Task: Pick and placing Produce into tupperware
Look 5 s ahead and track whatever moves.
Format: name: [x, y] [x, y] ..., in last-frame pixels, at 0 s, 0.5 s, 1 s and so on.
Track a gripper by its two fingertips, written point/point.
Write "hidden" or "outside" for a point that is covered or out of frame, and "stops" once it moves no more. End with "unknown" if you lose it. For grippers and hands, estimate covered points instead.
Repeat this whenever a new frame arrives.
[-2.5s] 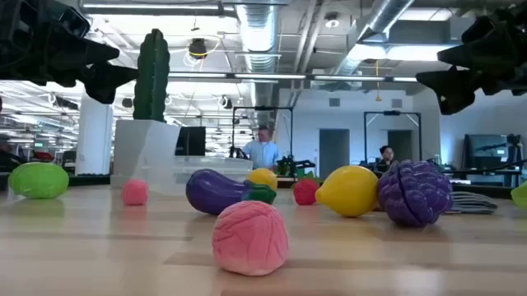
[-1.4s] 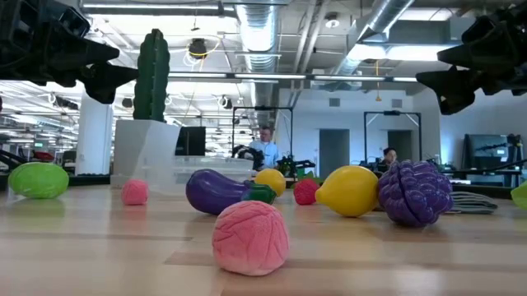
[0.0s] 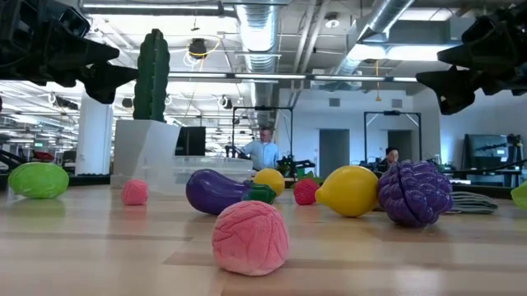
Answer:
robot's left gripper: [138, 74]/[119, 56] [138, 74]/[118, 56] [138, 74]/[118, 56] [141, 66]/[126, 38] [144, 81]/[139, 49] [144, 93]/[146, 65] [144, 94]/[146, 66] [139, 86]/[126, 60] [142, 85]/[135, 54] [144, 47]/[132, 9] [149, 67]/[137, 25]
robot's right gripper: [438, 55]/[417, 77] [438, 55]/[417, 77] [436, 57]/[416, 78] [431, 39]/[415, 71] [420, 31]/[409, 63] [413, 59]/[407, 88] [412, 60]/[407, 89] [420, 60]/[409, 82] [416, 56]/[408, 85] [419, 36]/[408, 66] [423, 15]/[411, 45]

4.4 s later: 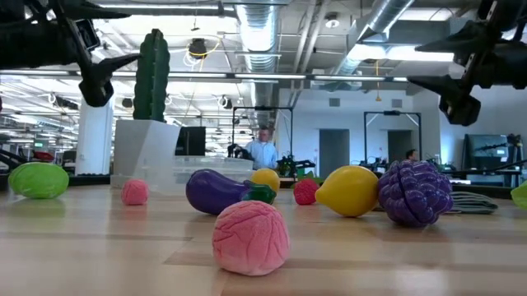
robot's left gripper: [143, 53]/[131, 16] [151, 61]/[138, 19] [151, 75]/[133, 37] [136, 137]/[121, 116] [145, 154]/[119, 152] [142, 184]/[121, 189] [145, 185]/[126, 190] [146, 192]/[127, 196] [142, 193]/[128, 195] [142, 192]/[133, 194] [142, 192]/[134, 192]
robot's right gripper: [416, 47]/[408, 77] [424, 13]/[411, 43] [425, 10]/[412, 39] [418, 26]/[408, 54] [417, 31]/[408, 59] [416, 34]/[407, 61] [416, 34]/[407, 62] stops

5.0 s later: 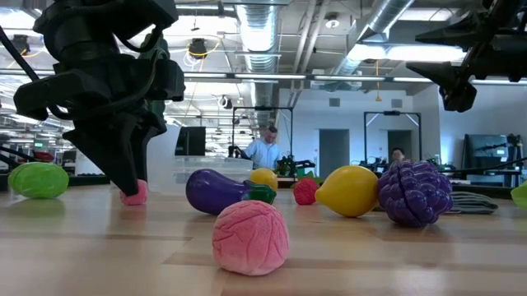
small pink ball-shaped toy fruit: [133, 192] [161, 154] [188, 128] [196, 142] [194, 153] hidden hidden [238, 183] stops
robot's left gripper: [142, 192]/[134, 192] [173, 153]/[167, 152] [194, 127]/[191, 127] [199, 145]/[197, 145] [197, 153]/[196, 153] [199, 152]/[197, 152] [166, 119]/[162, 114] [84, 107]/[91, 101] [48, 122]/[65, 119] [36, 148]/[53, 154] [21, 179]/[35, 187]
robot's right gripper: [416, 38]/[407, 65] [415, 41]/[407, 68] [415, 41]/[407, 69] [415, 41]/[407, 69] [415, 41]/[407, 69] [415, 41]/[407, 69] [415, 42]/[407, 70] [414, 45]/[407, 73] stops

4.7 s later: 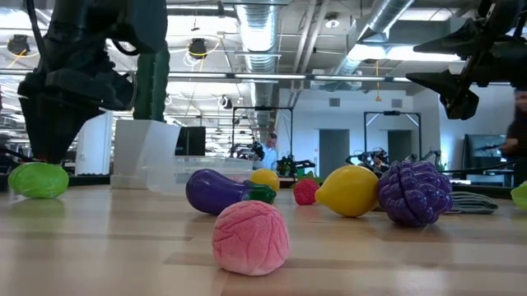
light green oval toy melon: [39, 180] [39, 180] [40, 180] [46, 176] [61, 167] [75, 157] [134, 125] [169, 123] [190, 135] [193, 152] [191, 155]
robot's left gripper: [38, 158]/[52, 165] [25, 182]/[39, 190] [36, 182]/[48, 191] [37, 183]/[46, 190] [39, 184]/[47, 189] [65, 168]/[73, 167] [142, 127]/[152, 120] [166, 130]/[176, 128] [190, 138]/[201, 135] [191, 158]/[200, 157] [187, 159]/[196, 158]

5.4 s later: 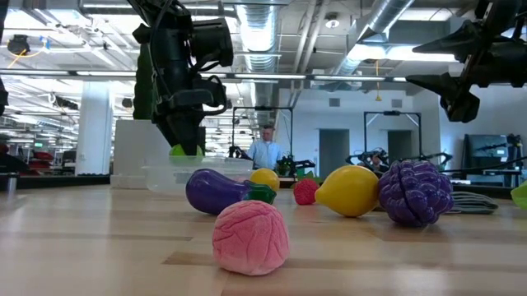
light green oval toy melon: [186, 155] [184, 163] [182, 171] [181, 177] stops
robot's left gripper: [183, 160]/[191, 159] [183, 159]/[191, 159] [184, 159]/[193, 159] [183, 159]/[194, 159] [190, 98]/[196, 86] [141, 66]/[139, 44] [105, 59]/[104, 40] [73, 58]/[74, 35] [61, 49]/[57, 20] [50, 43]/[35, 10] [43, 72]/[29, 44]
robot's right gripper: [413, 50]/[407, 79] [413, 50]/[407, 79] [413, 50]/[407, 79] [413, 51]/[407, 79] [410, 61]/[406, 87] [408, 66]/[405, 93] [397, 80]/[397, 102] [363, 108]/[369, 116] [332, 132]/[338, 134] [312, 148]/[321, 153] [312, 156]/[322, 161]

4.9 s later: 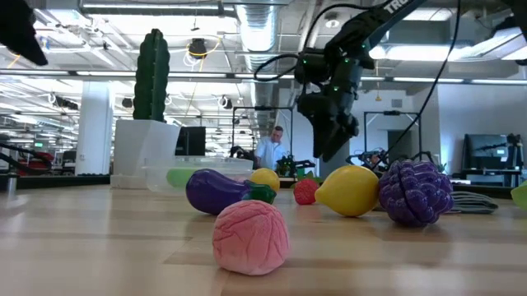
robot's left gripper: [44, 66]/[31, 39] [41, 66]/[15, 31] [41, 65]/[14, 31] [30, 61]/outside [32, 57]/[2, 12] [32, 57]/[4, 12] [34, 56]/[6, 12] [34, 56]/[6, 12] [38, 55]/[13, 11] [38, 56]/[14, 12] [38, 58]/[16, 16]
robot's right gripper: [314, 157]/[324, 162] [309, 154]/[321, 160] [306, 160]/[319, 165] [301, 175]/[315, 179] [302, 178]/[315, 181] [303, 178]/[315, 181] [303, 179]/[310, 180] [306, 180]/[312, 180] [309, 194]/[313, 192] stops

